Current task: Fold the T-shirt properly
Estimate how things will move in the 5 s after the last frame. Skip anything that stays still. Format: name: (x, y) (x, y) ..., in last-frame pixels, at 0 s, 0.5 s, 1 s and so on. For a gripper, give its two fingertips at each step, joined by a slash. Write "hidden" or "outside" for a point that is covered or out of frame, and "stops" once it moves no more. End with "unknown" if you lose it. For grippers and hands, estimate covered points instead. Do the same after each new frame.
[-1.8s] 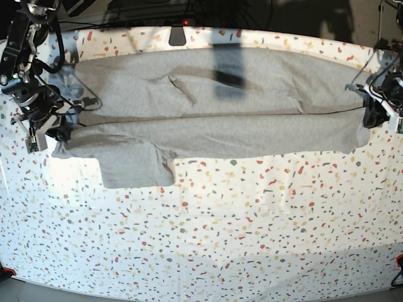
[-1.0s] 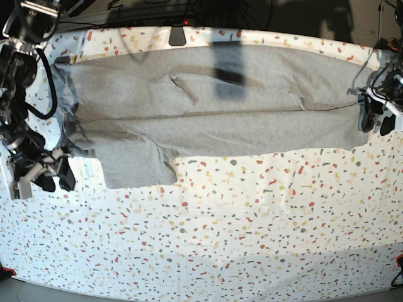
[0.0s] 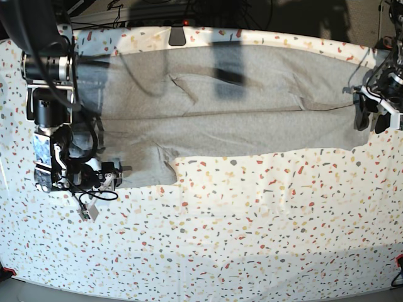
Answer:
grey T-shirt: (205, 107) (206, 106) (207, 105) (208, 103) (208, 103) (208, 103) (208, 103) (208, 103) (223, 104) (239, 105) (223, 106)
robot's left gripper: (375, 132)/(360, 129) (375, 132)/(360, 129) (375, 132)/(359, 129) (375, 132)/(359, 129) (375, 132)/(359, 129) (375, 132)/(359, 129) (376, 120)/(361, 119) (352, 110)/(340, 109) (363, 115)/(361, 115) (392, 120)/(390, 120) (307, 125)/(305, 125)
robot's right gripper: (124, 182)/(110, 185) (122, 180)/(121, 180) (140, 182)/(139, 183) (163, 112)/(162, 113) (184, 88)/(179, 94) (189, 89)/(180, 100) (139, 124)/(128, 132) (123, 130)/(111, 137) stops

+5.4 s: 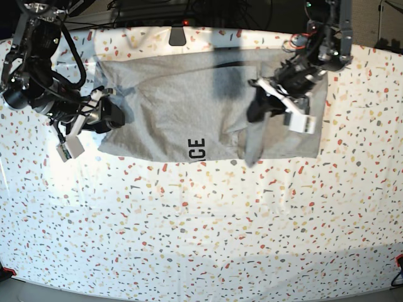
grey T-shirt: (212, 106) (211, 106) (211, 106) (211, 106) (211, 106) (211, 106) (207, 106) (195, 106) (182, 106) (198, 107) (222, 107)
robot's left gripper: (246, 117)/(244, 116) (237, 131)/(223, 127) (241, 143)/(228, 137) (300, 139)/(286, 132) (321, 141)/(306, 136) (321, 141)/(306, 136) (321, 141)/(306, 136) (321, 141)/(306, 136) (324, 131)/(310, 126) (306, 118)/(293, 113) (299, 113)/(287, 108)
robot's right gripper: (123, 130)/(112, 137) (123, 130)/(112, 137) (123, 130)/(112, 137) (116, 125)/(105, 130) (105, 126)/(95, 130) (111, 119)/(102, 121) (130, 117)/(128, 117) (111, 123)/(110, 123) (92, 129)/(90, 129) (131, 143)/(129, 143) (224, 128)/(223, 129)

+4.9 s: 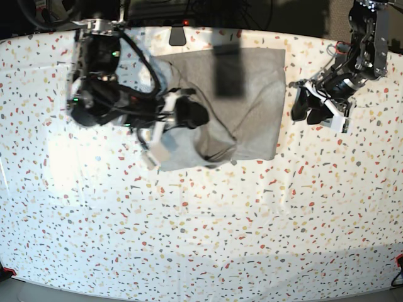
grey T-shirt: (218, 107) (241, 106) (256, 106) stops
robot's left gripper: (300, 114)/(288, 109) (297, 106)/(285, 101) (284, 103)/(272, 97) (284, 103)/(272, 97) (297, 104)/(285, 97) (345, 122)/(333, 118) (309, 135)/(295, 122) (272, 123)/(259, 107) (273, 130)/(262, 117) (280, 107)/(279, 106) (309, 83)/(307, 78)
robot's right gripper: (204, 130)/(203, 131) (271, 131)/(270, 133) (307, 123)/(305, 125) (314, 123)/(311, 128) (343, 119)/(336, 134) (267, 186)/(255, 196) (193, 151)/(180, 158) (184, 148)/(172, 155) (187, 146)/(176, 153) stops

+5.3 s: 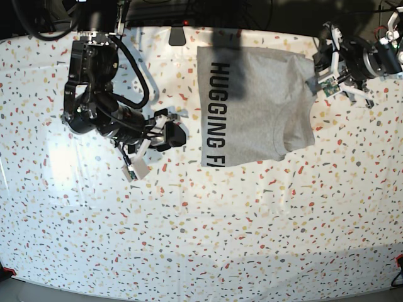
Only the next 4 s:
grey T-shirt: (254, 104) (254, 104) (254, 104) (253, 107) (249, 130) (259, 135) stops
robot's left gripper: (323, 80)/(316, 69) (325, 103)/(316, 93) (273, 77)/(267, 73) (277, 78)/(272, 75) (288, 124)/(283, 122) (301, 152)/(297, 150) (338, 149)/(333, 148) (357, 73)/(353, 72) (344, 6)/(340, 5)
robot's right gripper: (188, 148)/(176, 155) (197, 155)/(187, 160) (232, 171)/(231, 172) (216, 158)/(215, 158) (194, 137)/(193, 138) (217, 114)/(216, 115) (181, 120)/(180, 121) (136, 61)/(135, 62) (136, 2)/(135, 2)

